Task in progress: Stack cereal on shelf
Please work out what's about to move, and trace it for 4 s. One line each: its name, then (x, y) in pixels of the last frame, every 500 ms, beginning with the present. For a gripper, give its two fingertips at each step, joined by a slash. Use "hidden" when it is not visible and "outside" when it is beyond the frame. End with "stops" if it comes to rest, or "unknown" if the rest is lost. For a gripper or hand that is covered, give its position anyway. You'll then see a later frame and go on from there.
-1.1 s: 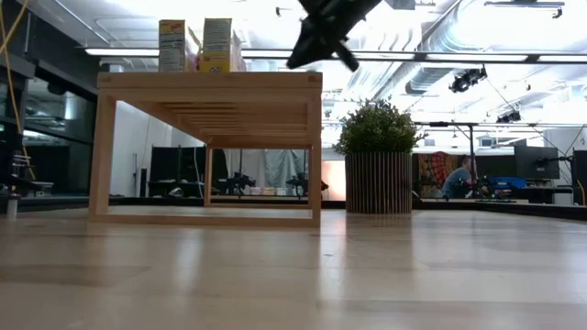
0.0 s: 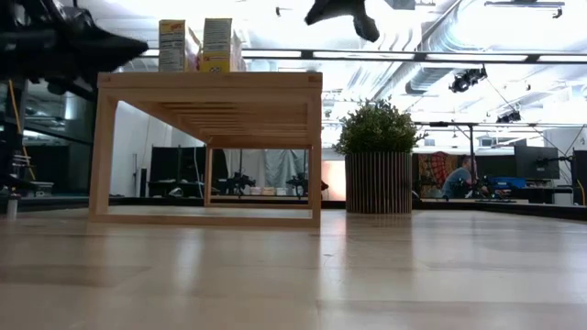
robot's left gripper: (146, 42)/(146, 42) (151, 58)/(151, 58) stops
robot's right gripper: (301, 29)/(301, 29) (397, 43)/(397, 43) (432, 75)/(432, 75) (438, 115)/(438, 115) (444, 135)/(444, 135) stops

